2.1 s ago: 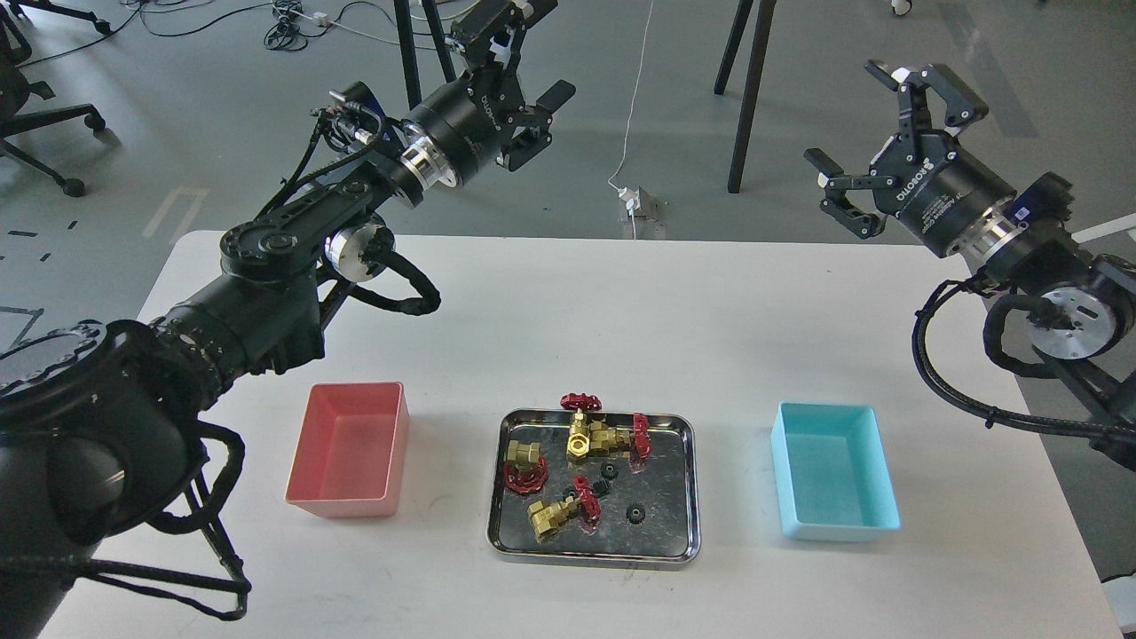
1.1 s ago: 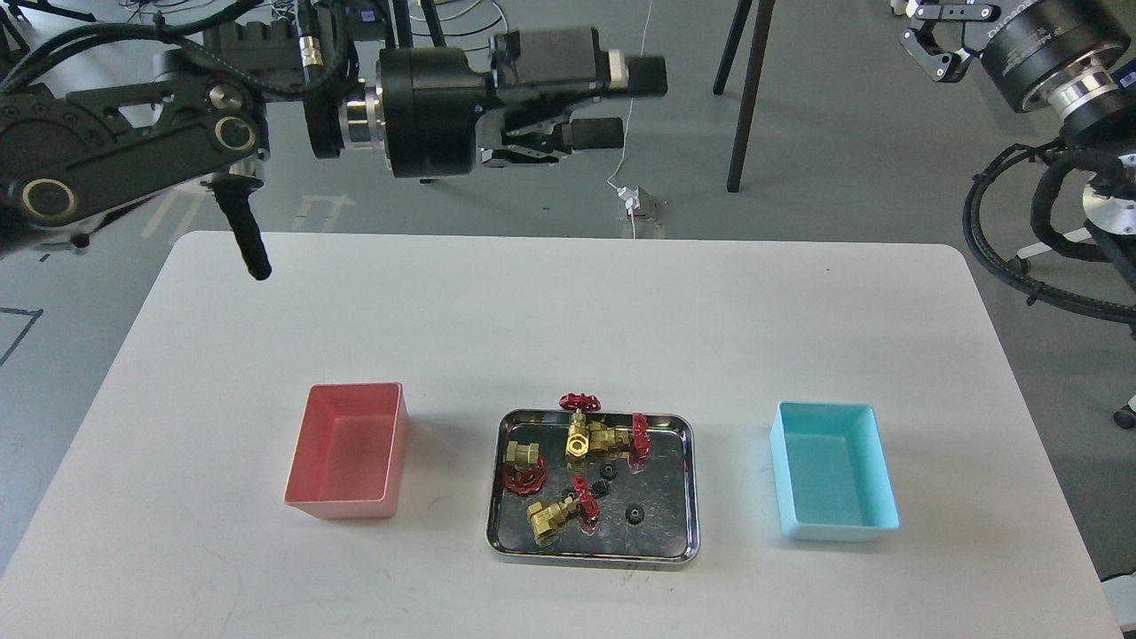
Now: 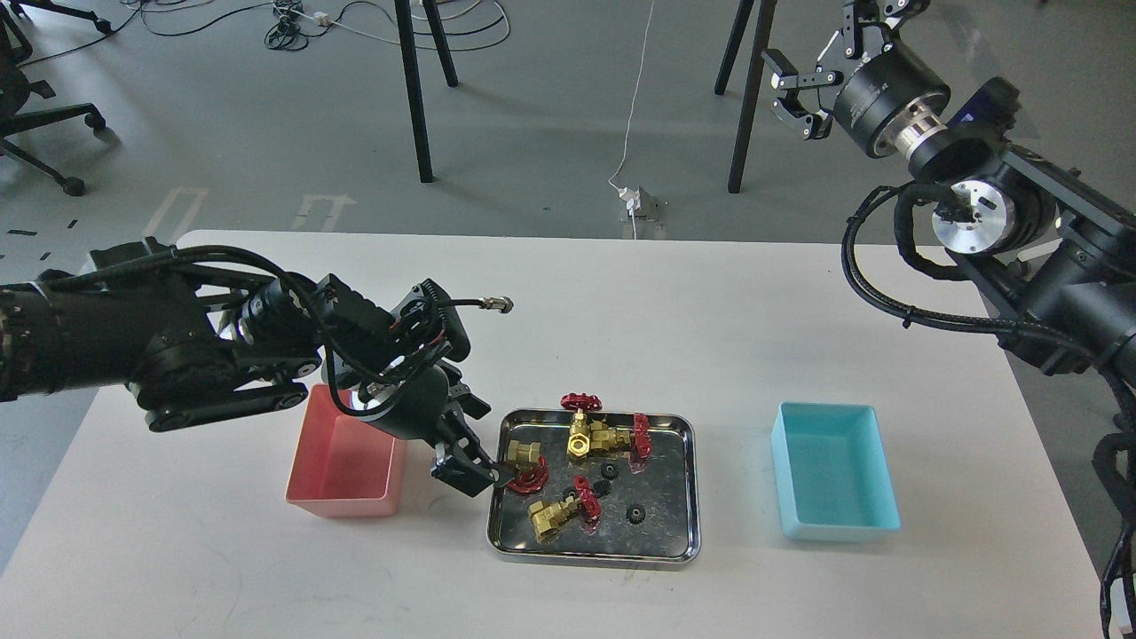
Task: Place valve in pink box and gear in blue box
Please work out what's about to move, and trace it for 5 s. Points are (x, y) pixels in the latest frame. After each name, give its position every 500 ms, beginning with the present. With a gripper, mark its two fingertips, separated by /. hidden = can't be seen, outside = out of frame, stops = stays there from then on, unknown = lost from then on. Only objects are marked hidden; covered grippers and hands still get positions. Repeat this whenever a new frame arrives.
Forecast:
brass valve with red handwheel: (524, 469) (524, 469) (524, 467) (518, 436) (425, 379) (351, 404) (357, 429) (364, 441) stops
robot's left gripper: (498, 474)/(475, 415) (530, 479)/(512, 431) (531, 468)/(525, 451) (537, 411)/(535, 407) (400, 360)/(397, 356) (336, 383)/(332, 379) (355, 418)/(339, 403) (370, 412)/(332, 377) outside/(375, 11) outside/(420, 44) outside/(445, 81)
robot's right gripper: outside/(765, 47) outside/(774, 68) outside/(775, 79) outside/(774, 65) outside outside/(732, 11) outside/(757, 27) outside (579, 228)/(626, 230) (603, 527)/(620, 472) (648, 516)/(662, 470)

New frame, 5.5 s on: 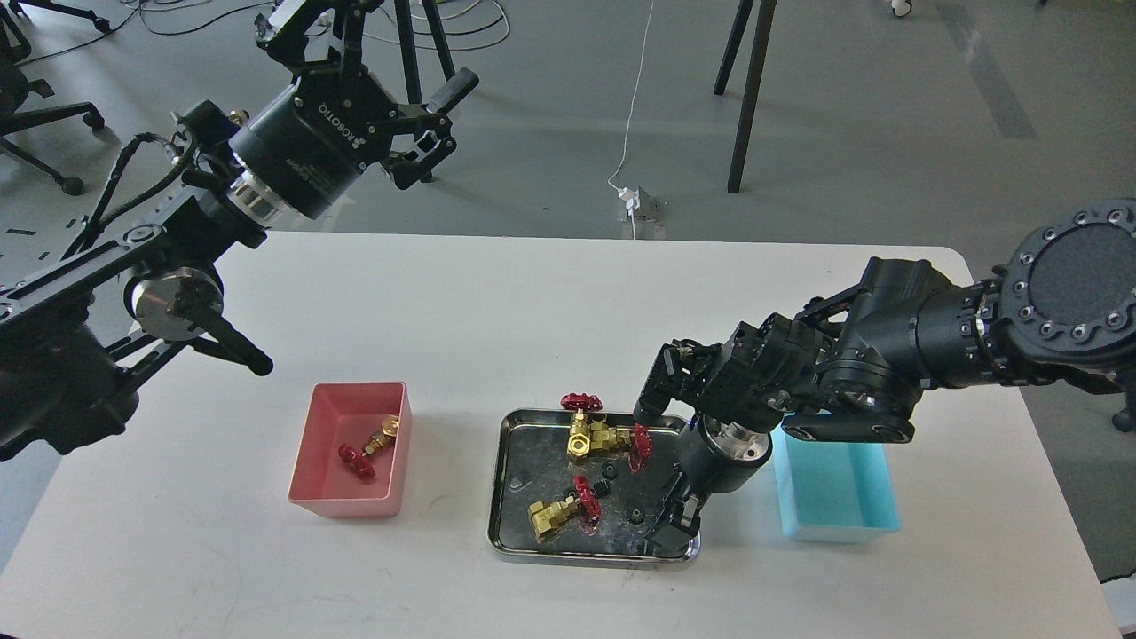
small black gear: (635, 515) (635, 515) (635, 515) (635, 515) (635, 515) (635, 515) (635, 516) (629, 521) (607, 498) (692, 486) (786, 482)
robot's left gripper: (412, 1)/(472, 94) (428, 14)/(485, 105) (427, 26)/(483, 116) (436, 31)/(492, 120) (439, 38)/(495, 126) (438, 42)/(493, 130) (440, 44)/(495, 131) (440, 50)/(495, 136) (453, 53)/(508, 139) (466, 62)/(520, 147) (477, 79)/(529, 161)
robot's right gripper: (654, 540)/(669, 496) (614, 526)/(635, 487) (623, 535)/(642, 498) (626, 531)/(643, 495) (624, 526)/(639, 496) (625, 531)/(638, 506) (626, 528)/(635, 510) (631, 525)/(635, 518) (608, 497)/(611, 492) (863, 451)/(869, 448) (840, 472)/(874, 460)

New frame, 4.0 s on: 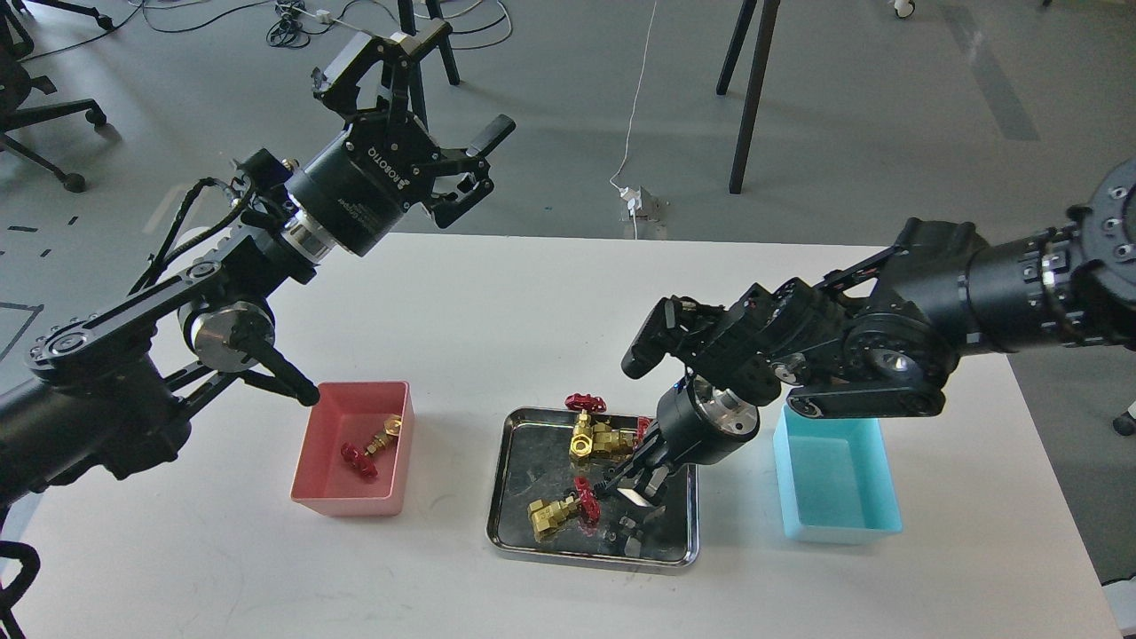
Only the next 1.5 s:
small black gear: (607, 490) (701, 486) (794, 482) (820, 463)
robot's left gripper: (455, 54)/(509, 140) (469, 63)/(523, 148) (477, 79)/(528, 162) outside/(473, 79)
robot's right gripper: (625, 484)/(628, 479) (872, 459)/(879, 455) (841, 471)/(881, 458) (795, 188)/(827, 219)

